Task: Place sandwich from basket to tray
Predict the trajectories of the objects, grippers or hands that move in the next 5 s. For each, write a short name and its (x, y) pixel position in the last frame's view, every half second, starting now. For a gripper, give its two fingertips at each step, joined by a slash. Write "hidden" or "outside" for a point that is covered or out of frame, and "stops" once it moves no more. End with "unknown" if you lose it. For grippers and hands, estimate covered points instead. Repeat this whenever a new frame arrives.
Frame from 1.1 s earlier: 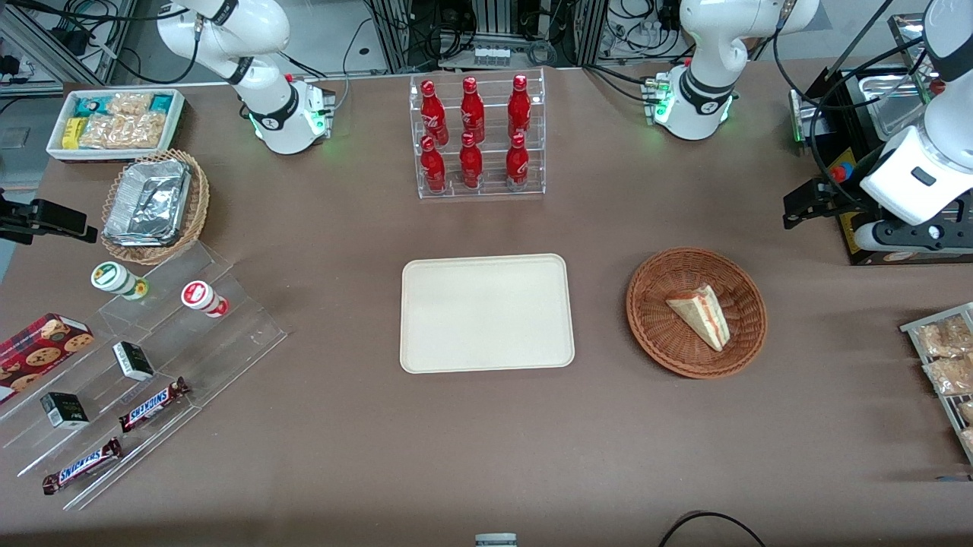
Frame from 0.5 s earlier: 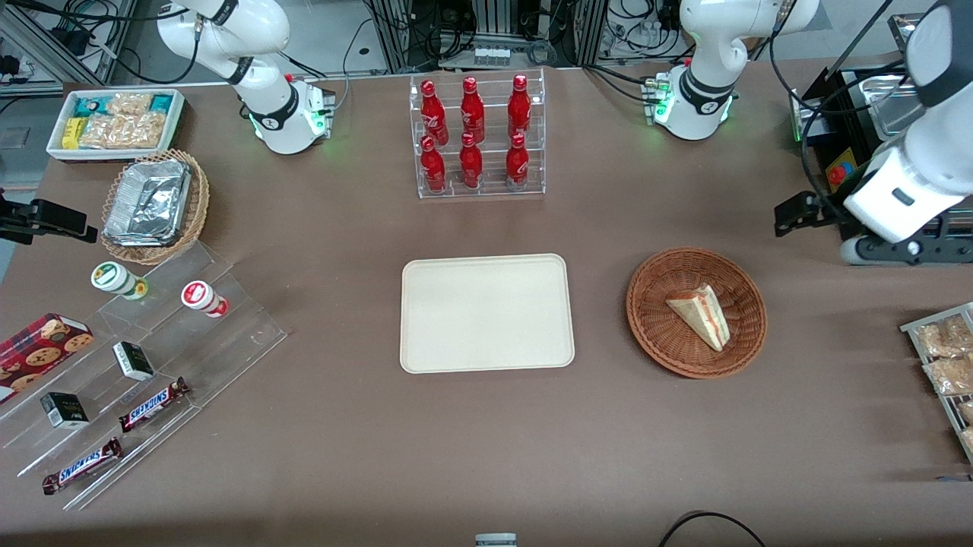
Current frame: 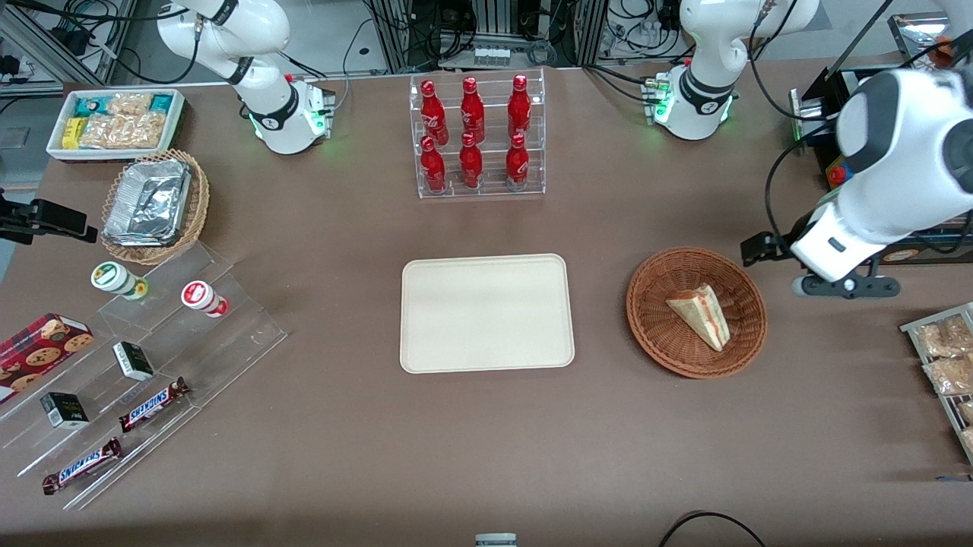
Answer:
triangular sandwich: (701, 316) (701, 316) (701, 316) (701, 316) (701, 316) (702, 316) (705, 316) (648, 312) (559, 314) (503, 313) (492, 318)
gripper: (747, 261)/(800, 262) (716, 284)/(762, 281) (696, 295)/(735, 280) (695, 308)/(722, 282) (687, 313)/(711, 286) (691, 308)/(701, 297) (702, 301)/(707, 296) (637, 292)/(644, 289) (553, 291)/(560, 289) (488, 285)/(494, 283) (479, 296)/(485, 294)

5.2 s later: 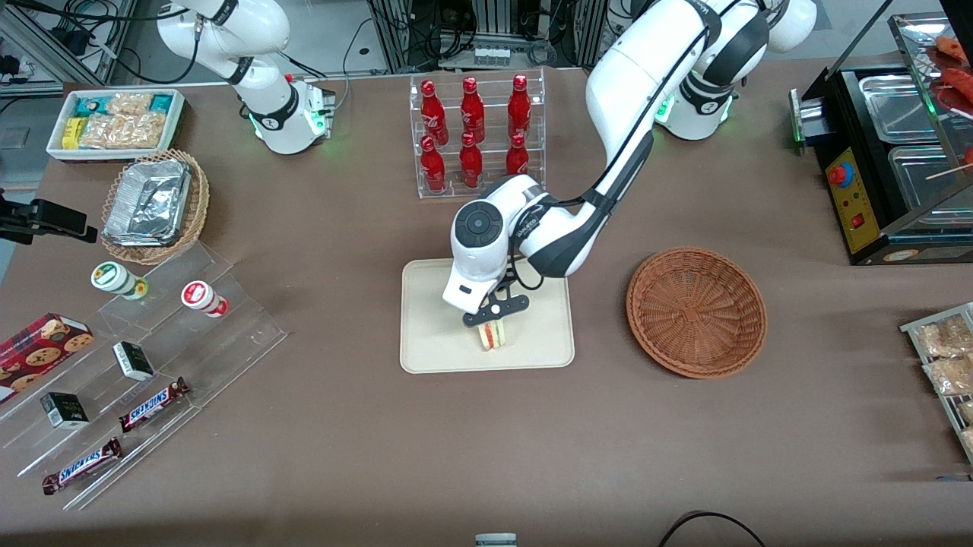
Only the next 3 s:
gripper: (480, 299)/(487, 297) (481, 300)/(487, 298) (463, 306)/(496, 295) (471, 299)/(516, 286) (558, 318)/(609, 313) (669, 314)/(725, 314) (708, 284)/(766, 291)

